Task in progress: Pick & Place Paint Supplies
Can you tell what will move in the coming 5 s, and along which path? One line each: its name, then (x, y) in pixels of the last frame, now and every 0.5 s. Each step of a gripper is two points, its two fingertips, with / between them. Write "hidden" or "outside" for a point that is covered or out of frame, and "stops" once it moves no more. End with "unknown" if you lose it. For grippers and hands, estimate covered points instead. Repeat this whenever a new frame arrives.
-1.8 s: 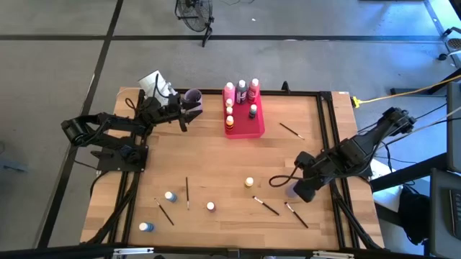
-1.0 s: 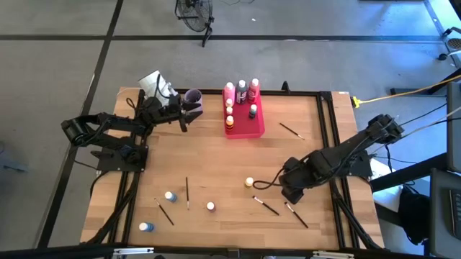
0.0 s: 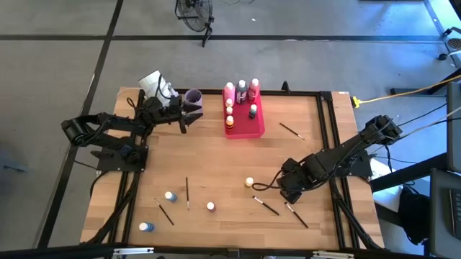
purple paint bottle: hidden hidden hidden hidden (260, 144) (252, 133) (251, 119) (254, 113) stops
robot's right gripper: (294, 191)/(304, 180) (294, 193)/(304, 183) (295, 194)/(303, 186) (292, 192)/(299, 185) (272, 163)/(278, 156) (255, 133)/(261, 127) (253, 113)/(260, 108) (253, 112)/(261, 107) (252, 115)/(259, 110) (251, 118)/(258, 113) (254, 113)/(261, 108)

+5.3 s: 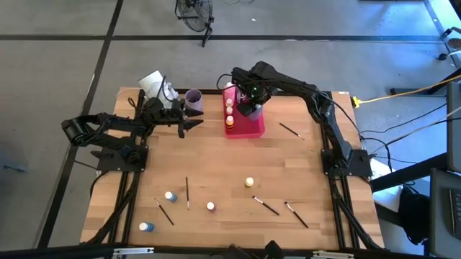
robot's right gripper: (254, 112)/(261, 106) (252, 109)/(259, 104) (252, 109)/(259, 104) (254, 113)/(262, 108) (255, 113)/(262, 108) (253, 111)/(260, 105) (251, 112)/(260, 105) (253, 112)/(262, 104) (253, 113)/(261, 104) (249, 106)/(257, 97) (248, 104)/(257, 93)

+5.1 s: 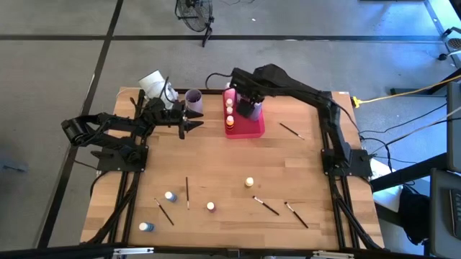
robot's right gripper: (247, 105)/(256, 94) (242, 133)/(248, 119) (284, 132)/(290, 120) (303, 142)/(311, 133) (301, 137)/(309, 132) (299, 136)/(307, 132) (300, 135)/(309, 130) (302, 140)/(310, 135) (300, 143)/(308, 137) stops

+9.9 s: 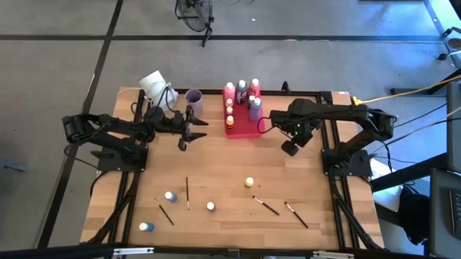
thin black paintbrush: (290, 138) (272, 147) (249, 143) (228, 150) (221, 153) (219, 148) (219, 149) (218, 148) (216, 146) (215, 146) (213, 143)
robot's left gripper: (209, 125)/(207, 134) (209, 138)/(206, 148) (206, 141)/(205, 152) (203, 144)/(201, 154) (206, 150)/(209, 159) (206, 157)/(208, 160) (213, 156)/(213, 156) (217, 147)/(216, 148) (220, 145)/(220, 145) stops
robot's right gripper: (303, 146)/(303, 146) (286, 156)/(286, 156) (254, 147)/(254, 147) (244, 157)/(244, 157) (234, 164)/(234, 164) (231, 156)/(231, 156) stops

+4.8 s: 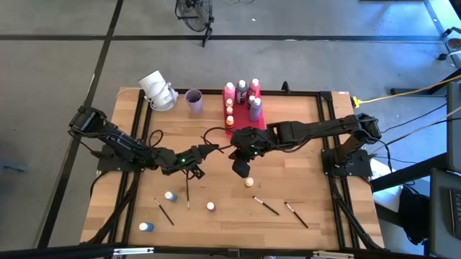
thin black paintbrush: (214, 146) (212, 140) (192, 121) (176, 99) (186, 94) (189, 94) (197, 88) (197, 88) (196, 89) (196, 90) (195, 96)
robot's left gripper: (219, 146)/(219, 146) (215, 137)/(215, 138) (205, 117)/(205, 118) (184, 96)/(184, 97) (190, 87)/(190, 87) (191, 86)/(191, 86) (201, 82)/(201, 82) (201, 84)/(201, 84) (198, 87)/(198, 87) stops
robot's right gripper: (230, 156)/(230, 156) (231, 159)/(232, 154) (232, 175)/(233, 165) (227, 178)/(228, 168) (227, 189)/(226, 179) stops

